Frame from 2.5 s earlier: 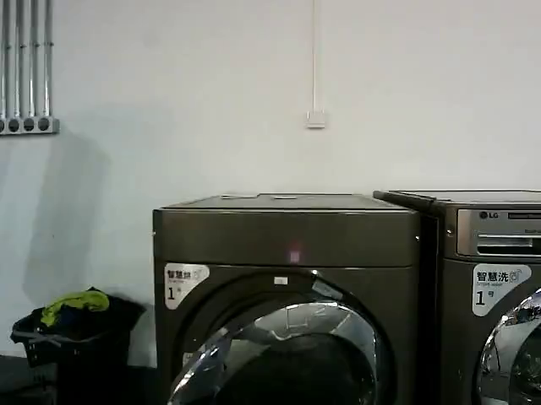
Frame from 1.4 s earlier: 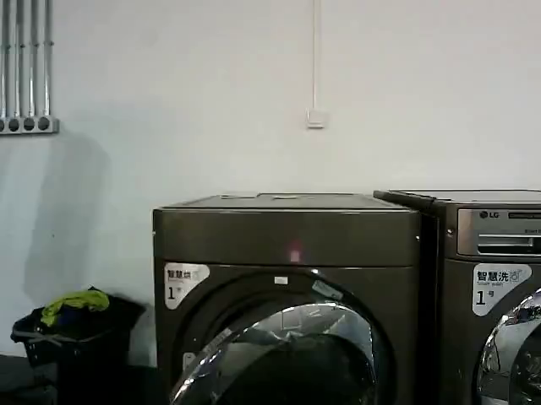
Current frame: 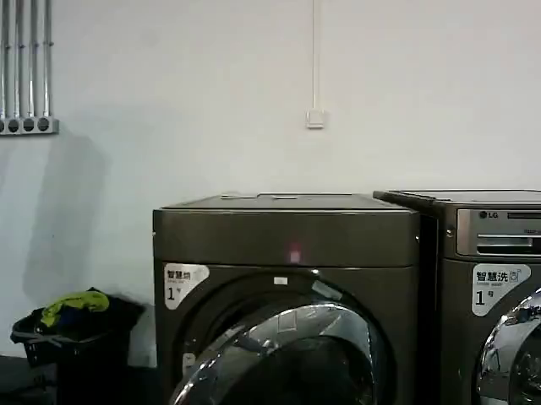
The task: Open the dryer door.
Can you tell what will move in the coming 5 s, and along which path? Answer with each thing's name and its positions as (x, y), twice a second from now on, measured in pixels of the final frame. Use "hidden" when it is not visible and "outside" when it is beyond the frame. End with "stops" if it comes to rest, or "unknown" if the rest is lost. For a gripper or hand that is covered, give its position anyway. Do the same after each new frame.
round chrome-rimmed dryer door: (287, 365) (288, 365) (297, 366) (317, 367) (339, 370) (370, 372) (407, 373) (437, 373) (457, 372) (466, 370) (468, 369)

